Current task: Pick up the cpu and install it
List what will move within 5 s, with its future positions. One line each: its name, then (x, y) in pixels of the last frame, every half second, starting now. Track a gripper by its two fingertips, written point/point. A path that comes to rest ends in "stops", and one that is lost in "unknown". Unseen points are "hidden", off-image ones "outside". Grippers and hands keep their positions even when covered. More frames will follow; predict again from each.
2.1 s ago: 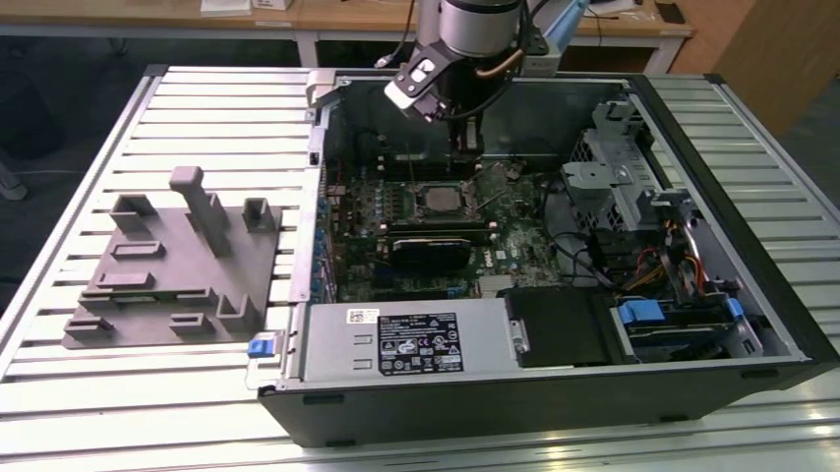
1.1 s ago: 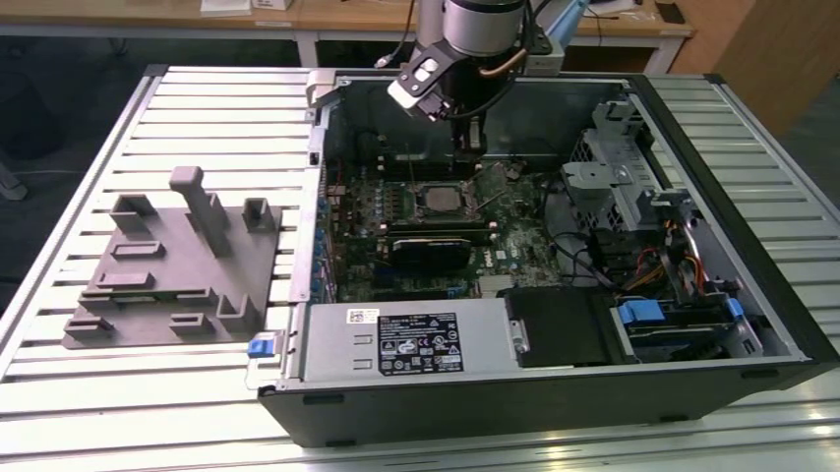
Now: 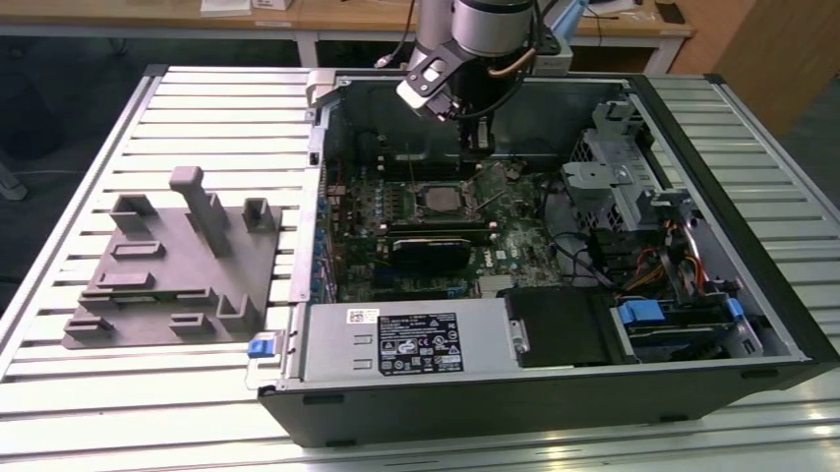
gripper: (466, 176)/(465, 176) (470, 176)/(469, 176) (475, 176)/(475, 176) (483, 176)/(483, 176) (492, 176)/(492, 175) (501, 175)/(501, 175) (511, 175)/(511, 175) (517, 175)/(517, 175) (517, 178)/(517, 177) stops

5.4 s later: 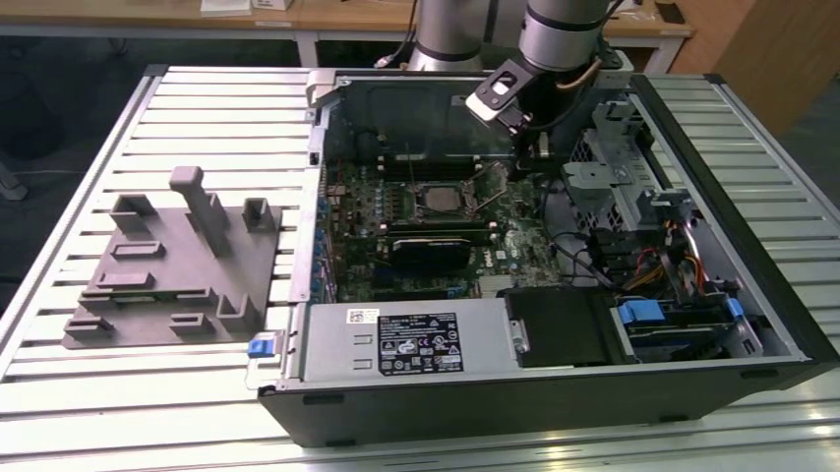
metal CPU socket retention bracket: (487, 189) (486, 188) (485, 186) (485, 185) (482, 184) (479, 183) (475, 182) (472, 181) (469, 181) (457, 189) (444, 199)
gripper: (516, 182)/(516, 182) (515, 182)/(515, 182) (512, 183)/(512, 182) (507, 183)/(506, 182) (502, 183)/(502, 183) (495, 183)/(495, 183) (490, 183)/(489, 183) (485, 183)/(485, 183) (481, 183)/(481, 183) (476, 184)/(476, 183) (471, 184)/(471, 183)

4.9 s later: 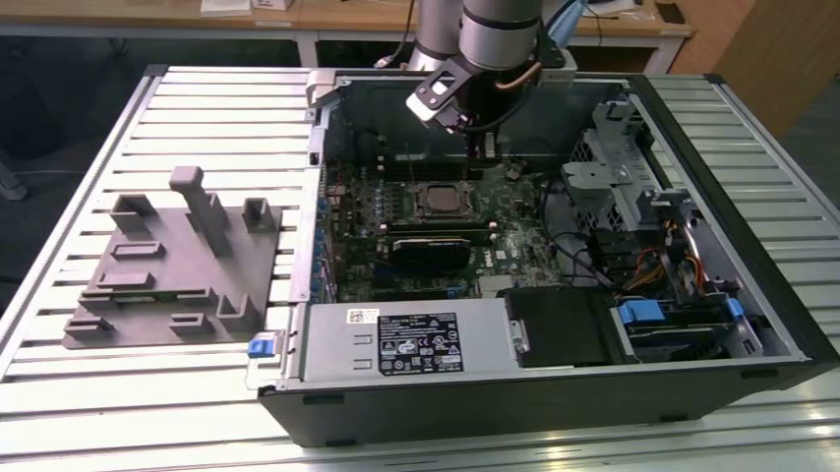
gripper: (472, 184)/(472, 183) (465, 184)/(465, 184) (459, 184)/(459, 184) (454, 184)/(454, 184) (448, 184)/(448, 184) (442, 185)/(442, 184) (440, 186)/(440, 186) (439, 189)/(439, 189) stops

